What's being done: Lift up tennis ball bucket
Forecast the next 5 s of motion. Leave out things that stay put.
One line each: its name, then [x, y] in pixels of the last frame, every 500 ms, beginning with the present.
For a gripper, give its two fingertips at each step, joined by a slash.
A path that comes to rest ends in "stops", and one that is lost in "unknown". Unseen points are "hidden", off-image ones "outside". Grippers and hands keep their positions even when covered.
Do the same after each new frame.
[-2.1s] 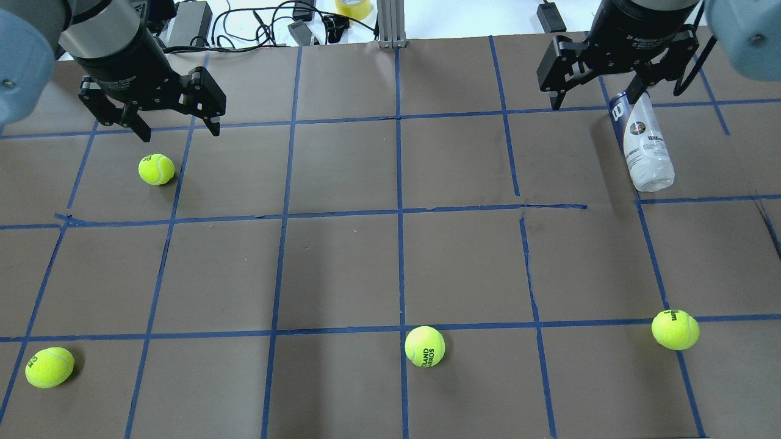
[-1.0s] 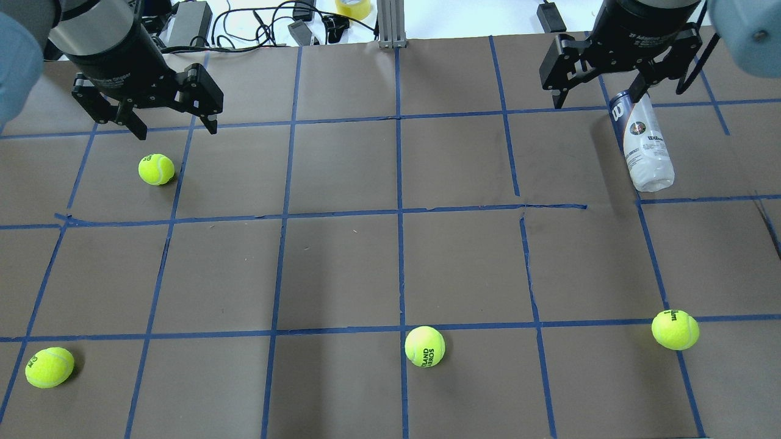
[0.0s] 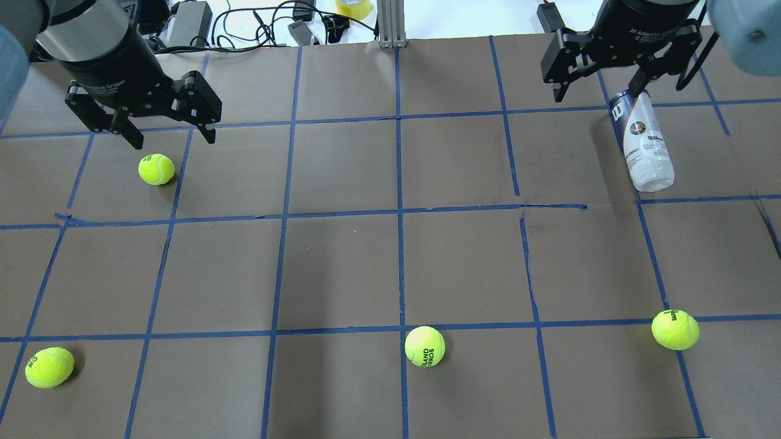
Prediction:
white and navy tennis ball can: [642, 140] [642, 140] [642, 140] [642, 140] [642, 140] [642, 140] [641, 140] [641, 136] [626, 126] [566, 118] [507, 109]
robot's left gripper: [144, 144]/[210, 138] [140, 145]/[206, 139] [143, 144]/[208, 138] [144, 143]/[209, 137] [144, 143]/[208, 137] [144, 144]/[209, 138] [145, 145]/[210, 139] [147, 145]/[210, 140] [147, 146]/[211, 140] [147, 146]/[211, 140] [116, 144]/[179, 138]
robot's right gripper: [560, 95]/[629, 91] [572, 88]/[639, 86] [611, 82]/[675, 83] [626, 97]/[681, 96] [629, 123]/[675, 118] [622, 141]/[663, 135] [618, 147]/[657, 141] [621, 146]/[655, 141] [612, 133]/[647, 126] [552, 122]/[587, 113] [474, 119]/[509, 109]

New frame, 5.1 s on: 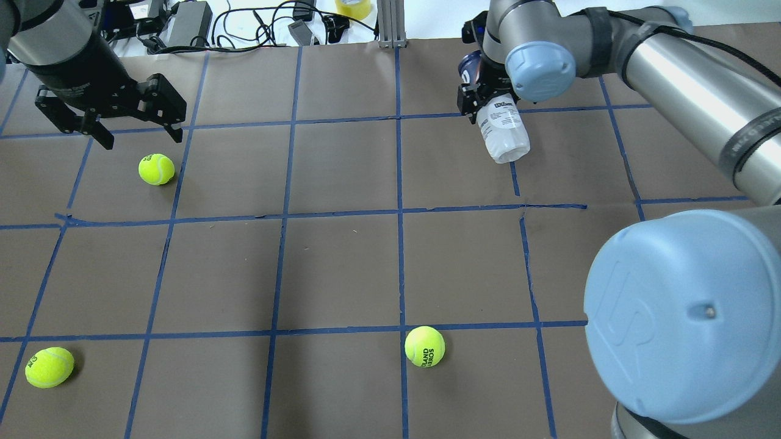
white and navy tennis ball can: [493, 107] [415, 121] [382, 129] [360, 138] [346, 149] [342, 156] stops
robot's left gripper: [107, 144]/[170, 137] [87, 143]/[151, 135] [78, 144]/[142, 136] [72, 147]/[136, 137] [73, 148]/[137, 138] [81, 150]/[143, 141] [97, 146]/[156, 135] [160, 138]/[207, 120] [226, 140]/[259, 120] [258, 148]/[283, 127] [280, 158]/[303, 136]
robot's right gripper: [456, 121]/[491, 109] [401, 136]/[430, 118] [376, 145]/[394, 119] [360, 156]/[365, 125] [349, 170]/[346, 139] [349, 173]/[344, 140] [351, 157]/[345, 118] [391, 112]/[393, 67] [476, 72]/[500, 22] [506, 89]/[558, 50] [505, 87]/[574, 69]

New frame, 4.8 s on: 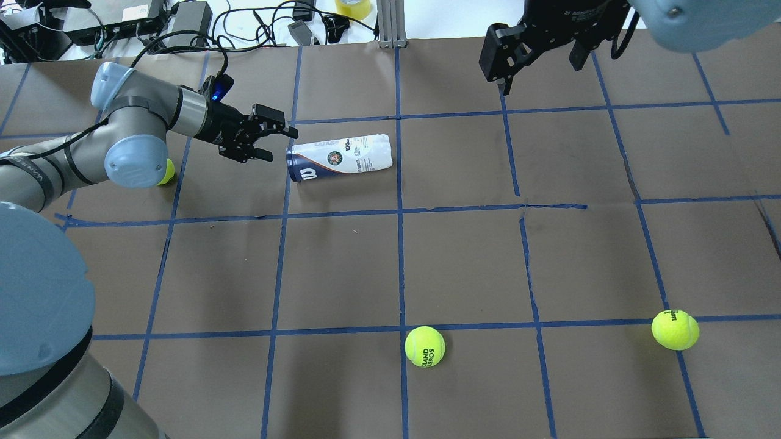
white and navy tennis ball can: [340, 156] [340, 156] [341, 156] [342, 150] [330, 134] [325, 131] [320, 128] stops
robot's left gripper: [273, 156]/[296, 134] [290, 162]/[312, 140] [299, 163]/[318, 141] [309, 150]/[313, 145] [309, 113]/[311, 112] [304, 78]/[304, 78] [316, 94]/[316, 94] [325, 110]/[325, 110] [327, 115]/[328, 115] [305, 102]/[349, 107] [276, 74]/[329, 77]
robot's right gripper: [505, 88]/[572, 66] [507, 88]/[579, 75] [508, 90]/[582, 79] [510, 88]/[584, 78] [511, 88]/[585, 78] [510, 90]/[584, 80] [509, 93]/[583, 83] [509, 94]/[582, 84] [509, 94]/[583, 84] [532, 82]/[606, 76] [543, 80]/[616, 75]

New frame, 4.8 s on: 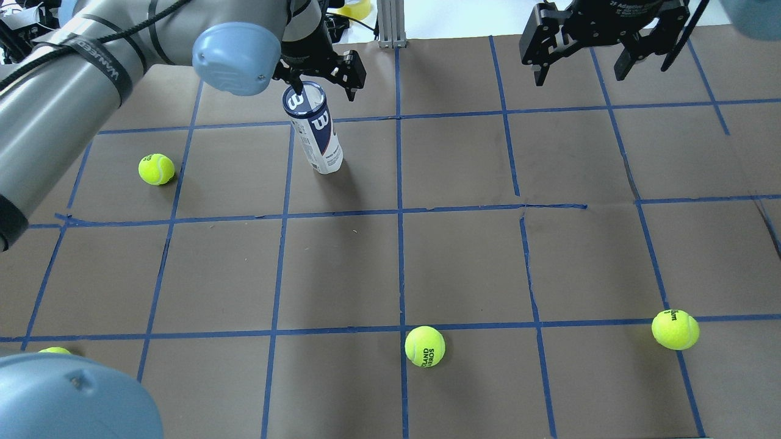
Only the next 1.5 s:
robot's left gripper: [295, 84]/[344, 88] [207, 68]/[265, 66] [151, 98]/[213, 93] [139, 124]/[202, 120]

